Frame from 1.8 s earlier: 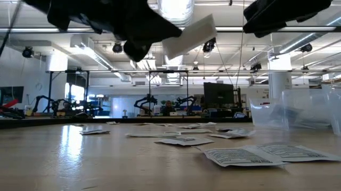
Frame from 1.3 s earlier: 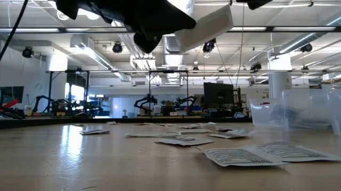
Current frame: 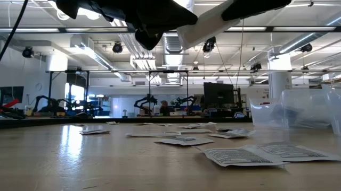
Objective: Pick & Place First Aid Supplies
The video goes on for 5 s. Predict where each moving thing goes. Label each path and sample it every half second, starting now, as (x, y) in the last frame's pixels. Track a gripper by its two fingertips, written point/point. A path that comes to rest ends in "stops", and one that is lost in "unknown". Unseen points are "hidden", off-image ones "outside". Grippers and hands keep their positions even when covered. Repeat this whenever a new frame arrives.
long white bandage wrapper: (208, 25) (259, 39) (289, 47) hidden hidden hidden hidden hidden hidden hidden hidden
robot's left gripper: (196, 22)/(196, 22) (196, 30)/(196, 23) (189, 46)/(190, 39) (186, 51)/(187, 44) (186, 52)/(187, 45) (185, 52)/(186, 46) (179, 63)/(181, 60) (164, 70)/(168, 69) (133, 90)/(137, 90) (114, 100)/(115, 98) (85, 86)/(87, 84)
robot's right gripper: (225, 18)/(225, 18) (259, 55)/(259, 55) (319, 15)/(319, 15) outside outside outside outside outside outside outside/(340, 20) outside/(338, 25)

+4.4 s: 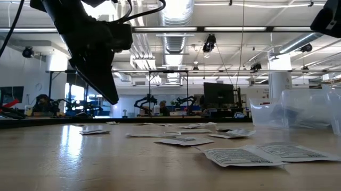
small flat sachet: (95, 132) (95, 132) (95, 132) (95, 132) (95, 132) (95, 132) (95, 130) (105, 131) (123, 132) stops
robot's left gripper: (115, 102)/(116, 101) (88, 83)/(88, 80) (108, 98)/(108, 100) (108, 119)/(106, 124) (107, 124)/(105, 129) (98, 138)/(97, 145) (93, 144)/(93, 146) (103, 135)/(103, 135) (128, 112)/(128, 112) (122, 113)/(122, 113) (121, 116)/(118, 120)
robot's right gripper: outside outside/(338, 25) outside/(337, 26) outside/(338, 25) outside/(335, 22) (339, 15)/(332, 23) (338, 12)/(332, 19) (339, 11)/(332, 19) (338, 11)/(333, 17) stops

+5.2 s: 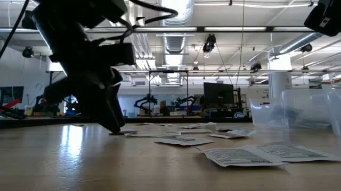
small flat sachet: (123, 133) (123, 133) (124, 133) (128, 132) (131, 132) stops
robot's left gripper: (122, 125)/(118, 131) (118, 141)/(115, 149) (110, 158)/(110, 159) (119, 141)/(119, 141) (126, 111)/(126, 111) (128, 107)/(128, 109) (121, 115)/(126, 115) (138, 101)/(140, 99) (177, 46)/(183, 39) (170, 44)/(176, 38) (167, 48)/(172, 43)
robot's right gripper: (338, 8)/(331, 16) (337, 9)/(332, 15) (336, 4)/(331, 10) outside/(331, 3) outside/(322, 6) (322, 1)/(314, 8) (281, 20)/(277, 25) (270, 43)/(267, 46) (250, 56)/(248, 66) (241, 59)/(241, 68) (239, 62)/(240, 70)

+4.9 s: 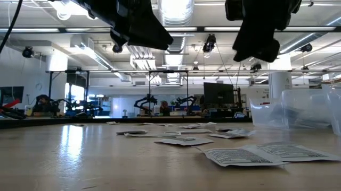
white printed wipe packet: (233, 134) (233, 134) (233, 134) (233, 134) (233, 134) (236, 133) (243, 119) (259, 86) (262, 36) (264, 48) (285, 82)
robot's right gripper: (237, 50)/(238, 59) (250, 99)/(250, 103) (247, 119)/(248, 120) (246, 128)/(248, 127) (243, 127)/(244, 127) (244, 139)/(245, 138) (243, 132)/(243, 132) (263, 85)/(263, 85) (264, 38)/(264, 38) (269, 47)/(269, 47) (292, 80)/(292, 80)

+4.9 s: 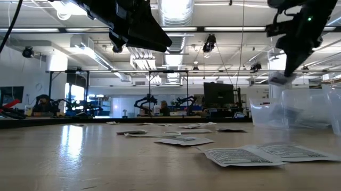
white printed wipe packet: (282, 79) (300, 94) hidden hidden hidden hidden hidden hidden hidden hidden hidden
long white bandage wrapper: (189, 132) (189, 132) (189, 132) (189, 132) (189, 132) (189, 132) (189, 132) (188, 131) (185, 130) (183, 129) (199, 108)
robot's left gripper: (165, 50)/(171, 45) (165, 52)/(170, 47) (162, 56)/(167, 52) (153, 85)/(148, 81) (145, 97)/(138, 97) (162, 84)/(159, 85) (176, 117)/(175, 122) (172, 129)/(171, 135) (167, 140)/(167, 144) (167, 140)/(167, 141) (181, 111)/(181, 111)
robot's right gripper: (286, 75)/(286, 75) (304, 92)/(304, 92) (296, 84)/(297, 83) (273, 56)/(274, 58) (276, 52)/(276, 54) (275, 52)/(276, 54) (278, 57)/(279, 59) (278, 58)/(279, 59) (278, 58)/(279, 59) (279, 58)/(279, 59) (298, 26)/(295, 30)

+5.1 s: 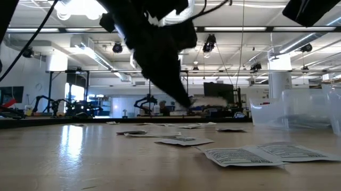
long white bandage wrapper: (203, 103) (245, 41) (252, 25) (254, 23) (255, 25) (266, 29) (298, 23) (320, 14) hidden hidden hidden
robot's left gripper: (188, 105)/(188, 105) (229, 55)/(229, 55) (239, 38)/(239, 38) (241, 34)/(241, 34) (241, 34)/(241, 33) (239, 40)/(242, 29) (234, 50)/(238, 38) (227, 58)/(228, 51) (219, 68)/(220, 64) (219, 68)/(220, 65) (208, 79)/(209, 78)
robot's right gripper: (306, 17)/(302, 21) outside outside (276, 17)/(261, 16) (268, 24)/(268, 24) (283, 36)/(283, 36) (312, 27)/(312, 27) outside outside outside outside

